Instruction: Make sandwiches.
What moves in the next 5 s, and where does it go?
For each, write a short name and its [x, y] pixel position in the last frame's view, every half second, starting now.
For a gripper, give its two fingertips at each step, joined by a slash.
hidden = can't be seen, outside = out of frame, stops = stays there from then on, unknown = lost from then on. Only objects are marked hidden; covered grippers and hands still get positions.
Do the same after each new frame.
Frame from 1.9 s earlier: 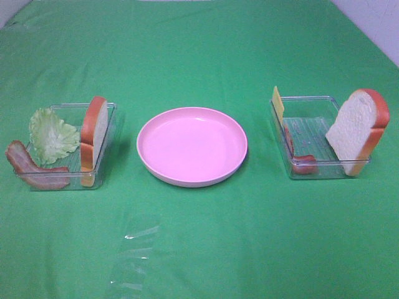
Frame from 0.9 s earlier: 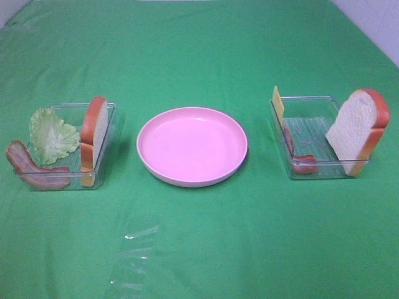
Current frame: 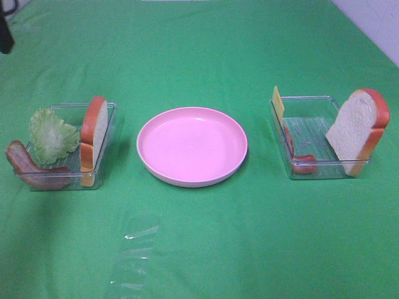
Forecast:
white bread slice: [94, 141] [94, 141] [94, 141] [94, 141] [93, 141] [91, 141] [87, 138] [85, 117] [106, 73] [179, 88] [202, 116]
left gripper: [0, 45]/[7, 54] [54, 98]/[112, 106] [63, 120]/[122, 131] [62, 121]/[117, 134] [69, 123]/[105, 133] [74, 124]/[99, 131] [74, 119]/[93, 127] [71, 96]/[89, 104] [83, 51]/[105, 55] [156, 73]/[175, 73] [180, 105]/[198, 103]

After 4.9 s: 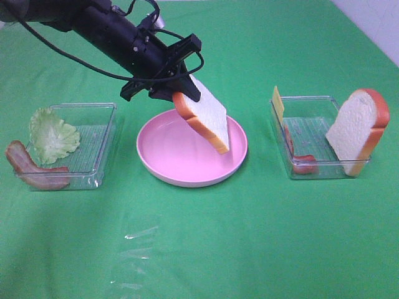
white bread slice: [202, 114] [203, 132] [193, 142] [184, 151] stops
left gripper: [180, 103]/[198, 101] [179, 119]/[199, 118] [160, 114]/[195, 108] [136, 107]/[187, 97] [60, 78]/[111, 76] [0, 61]/[50, 66] [0, 93]/[53, 97] [8, 114]/[60, 118] [19, 129]/[63, 131] [26, 129]/[56, 131] [29, 129]/[53, 131]

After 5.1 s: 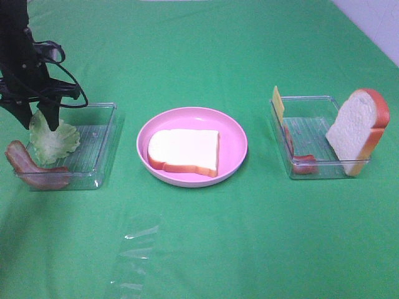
green lettuce leaf: [53, 137] [54, 137] [55, 128] [56, 97] [100, 67] [181, 85] [212, 115] [199, 127] [188, 138] [184, 143] [183, 144]
left gripper: [29, 129]/[53, 131] [36, 129]/[46, 130] [40, 120]/[44, 121] [43, 87]/[47, 87] [88, 56]/[92, 55] [172, 76]/[176, 73] [202, 106]/[206, 104] [185, 119]/[189, 117] [166, 128]/[174, 129] [138, 114]/[179, 126] [59, 87]/[119, 103]

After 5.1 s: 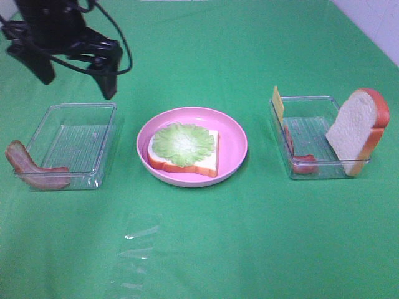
bacon strip: [34, 171] [34, 171] [34, 171] [34, 171] [34, 171] [34, 171] [34, 171] [31, 157] [28, 142] [42, 125] [126, 102]
left gripper: [47, 83]/[108, 99] outside [0, 113]/[15, 119] [0, 142]/[37, 146] [0, 149]/[40, 153] [0, 158]/[50, 161] [2, 160]/[41, 161] [6, 147]/[33, 147] [10, 131]/[25, 131] [31, 114]/[36, 114] [115, 92]/[120, 89]

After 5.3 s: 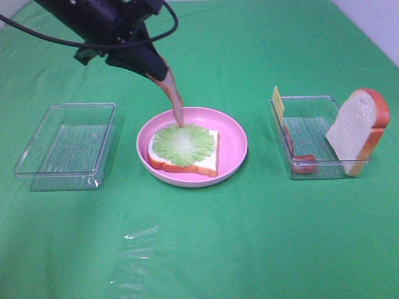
bacon strip: [171, 90] [218, 126] [204, 140] [196, 140] [191, 141] [188, 143] stops
left gripper: [160, 80]/[165, 77] [215, 120]/[219, 118] [190, 132]/[195, 131] [173, 129]/[178, 129] [161, 126]/[177, 132] [110, 104]/[156, 120] [20, 76]/[70, 88] [0, 100]/[10, 109] outside outside outside

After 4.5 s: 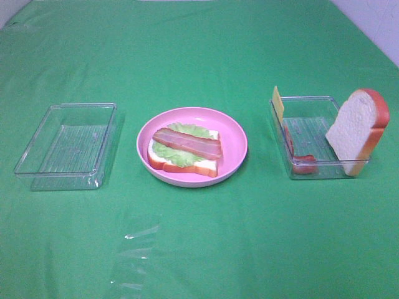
right gripper: outside outside outside outside [366, 143]/[398, 146] [306, 121]/[356, 123] [263, 121]/[318, 119] [264, 137]/[309, 134] [272, 145]/[305, 141] [281, 148]/[301, 145] [286, 148]/[296, 146]

